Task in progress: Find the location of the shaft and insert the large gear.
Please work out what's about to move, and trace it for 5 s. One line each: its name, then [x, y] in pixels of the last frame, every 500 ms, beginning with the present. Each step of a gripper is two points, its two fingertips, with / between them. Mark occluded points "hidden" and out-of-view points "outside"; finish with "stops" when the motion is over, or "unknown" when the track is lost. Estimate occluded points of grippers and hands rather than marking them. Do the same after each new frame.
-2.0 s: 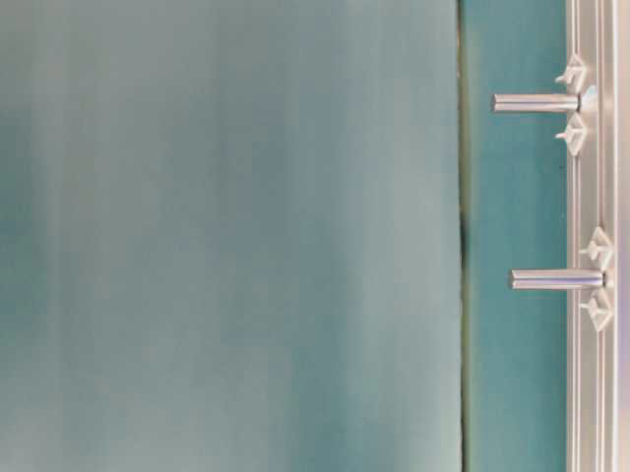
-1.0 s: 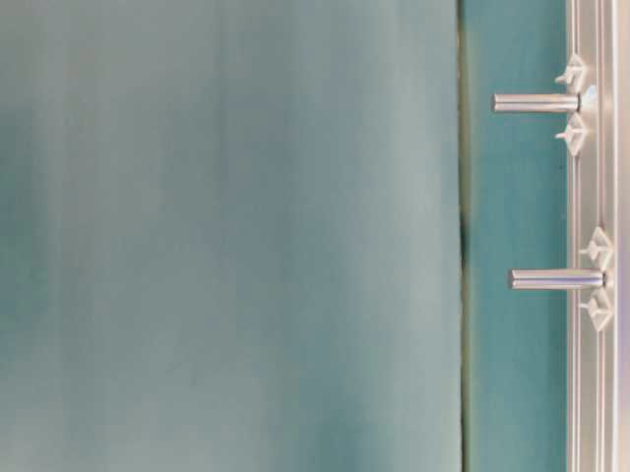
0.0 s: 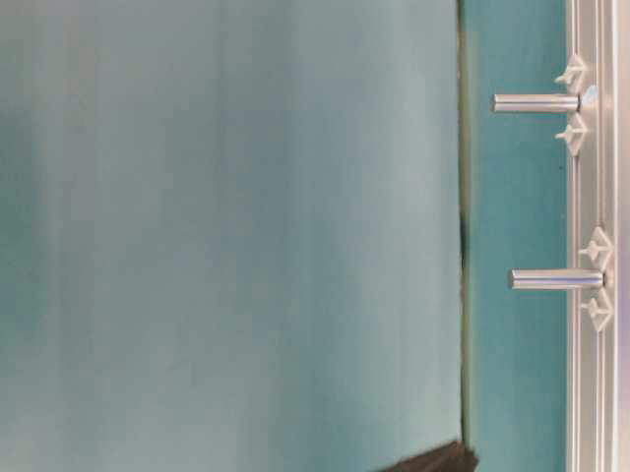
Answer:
robot's left gripper: [431, 462]/[433, 466] [500, 397]/[504, 401] [554, 374]/[558, 378] [628, 353]/outside outside outside outside [627, 318]/outside outside outside outside

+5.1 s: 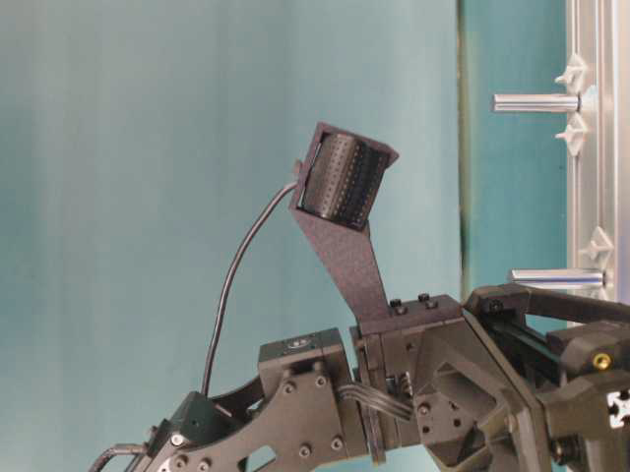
large blue gear: hidden hidden hidden hidden hidden hidden hidden hidden hidden [626, 310] [538, 256]
robot's left gripper: outside outside outside outside outside outside outside outside outside [598, 290]/outside [471, 232]/[520, 255]

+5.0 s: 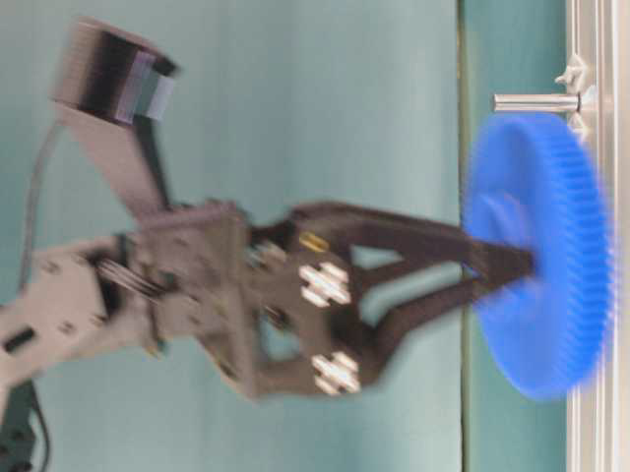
large blue gear: [537, 256] [472, 211] [421, 199] [424, 166] [427, 133] [429, 100] [449, 98] [468, 95] [484, 94] [486, 96] [488, 98]
robot's left gripper: [471, 232]/[519, 254] [412, 194]/[447, 209] [364, 178]/[389, 193] [358, 115]/[381, 123] [374, 90]/[400, 93] [379, 94]/[405, 96] [410, 90]/[439, 91] [432, 86]/[465, 85] [433, 90]/[465, 89] [430, 105]/[461, 103] [439, 96]/[472, 94]

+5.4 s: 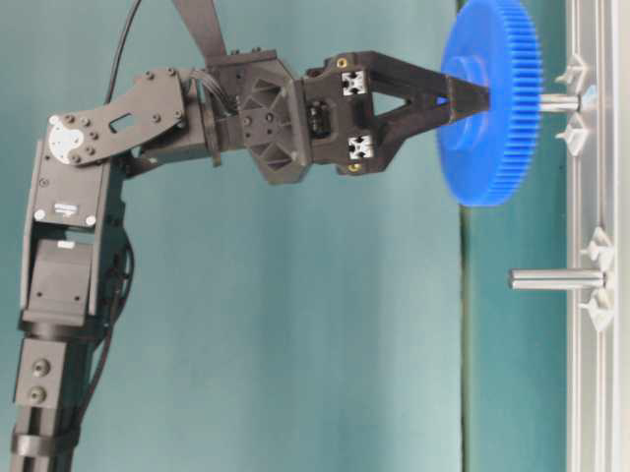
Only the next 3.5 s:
large blue gear: [490, 100] [491, 101] [492, 101] [503, 101] [514, 101] [528, 100] [548, 100] [559, 100]
robot's left gripper: [446, 99]/[480, 99] [450, 98]/[485, 98] [441, 107]/[473, 107] [440, 102]/[472, 102] [439, 99]/[472, 98] [434, 103]/[471, 99] [433, 103]/[470, 98] [415, 93]/[450, 85]

